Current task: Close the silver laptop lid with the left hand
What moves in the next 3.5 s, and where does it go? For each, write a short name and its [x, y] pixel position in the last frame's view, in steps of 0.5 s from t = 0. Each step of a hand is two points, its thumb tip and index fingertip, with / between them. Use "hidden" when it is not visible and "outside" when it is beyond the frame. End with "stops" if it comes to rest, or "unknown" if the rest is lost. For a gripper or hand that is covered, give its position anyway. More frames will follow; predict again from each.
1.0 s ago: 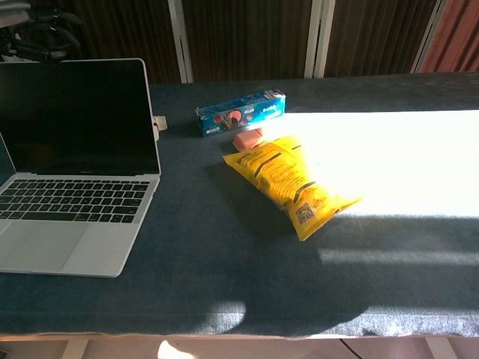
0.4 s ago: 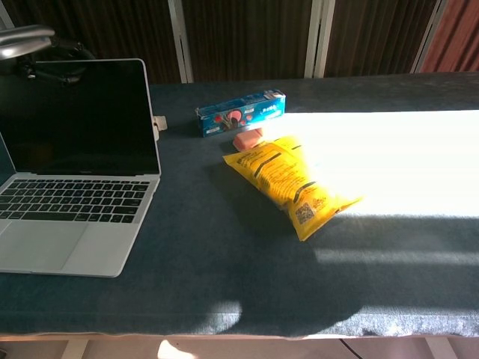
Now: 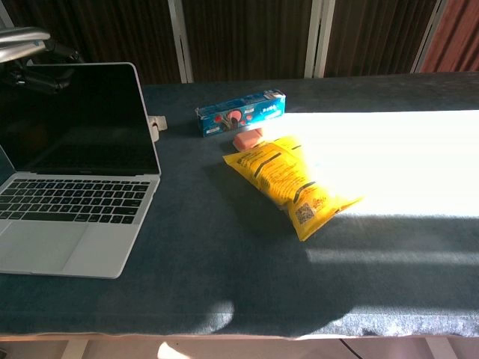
silver laptop: [69, 171] [58, 185] [42, 204] [33, 239] stops
left black robot hand: [67, 85]/[86, 66] [34, 104]/[69, 79] [0, 135]/[26, 109] [7, 192]/[33, 185] [28, 251]/[60, 237] [1, 275]/[65, 243] [1, 224]/[61, 171] outside

